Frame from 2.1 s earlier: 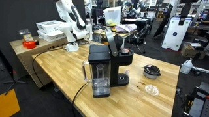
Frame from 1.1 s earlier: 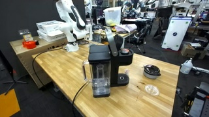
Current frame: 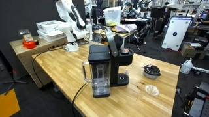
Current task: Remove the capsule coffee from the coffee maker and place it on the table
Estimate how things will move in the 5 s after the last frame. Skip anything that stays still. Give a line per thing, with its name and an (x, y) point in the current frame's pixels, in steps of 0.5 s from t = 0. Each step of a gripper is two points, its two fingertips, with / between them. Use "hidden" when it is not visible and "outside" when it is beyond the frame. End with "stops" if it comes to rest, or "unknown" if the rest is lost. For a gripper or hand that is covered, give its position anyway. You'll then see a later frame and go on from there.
gripper: (152, 33)/(155, 36) (143, 33)/(146, 36) (143, 33)/(146, 36) (135, 36)/(140, 39) (130, 40)/(136, 43) (130, 40)/(135, 43) (124, 39)/(129, 43) (124, 42)/(128, 46) (124, 44)/(129, 48) (124, 48)/(129, 52) (124, 49)/(129, 53)

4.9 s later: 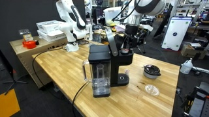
white coffee capsule: (125, 52) (125, 52) (125, 52) (125, 52) (125, 52) (125, 52) (125, 51) (125, 49) (128, 42) (131, 38) (137, 40)
gripper: (124, 49)/(129, 53) (124, 49)/(129, 53) (124, 49)/(129, 53) (122, 48)/(127, 52) (122, 50)/(125, 53) (122, 50)/(125, 52) (122, 50)/(124, 51) (122, 49)/(124, 50) (124, 42)/(125, 43) (129, 33)/(130, 34) (135, 37)/(136, 38)

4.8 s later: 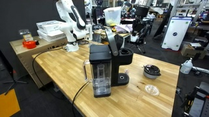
white coffee capsule: (134, 38) (140, 42) (143, 51) (142, 57) (139, 61) (138, 64) (138, 66) (134, 66) (130, 67) stops
gripper: (133, 35)/(133, 36) (139, 39)/(139, 40) (142, 48)/(142, 49) (142, 54)/(142, 55) (138, 60)/(138, 60) (136, 62)/(136, 62) (137, 64)/(137, 64) (134, 66)/(135, 66) (131, 59)/(132, 60) (132, 58)/(134, 60) (138, 54)/(141, 55)

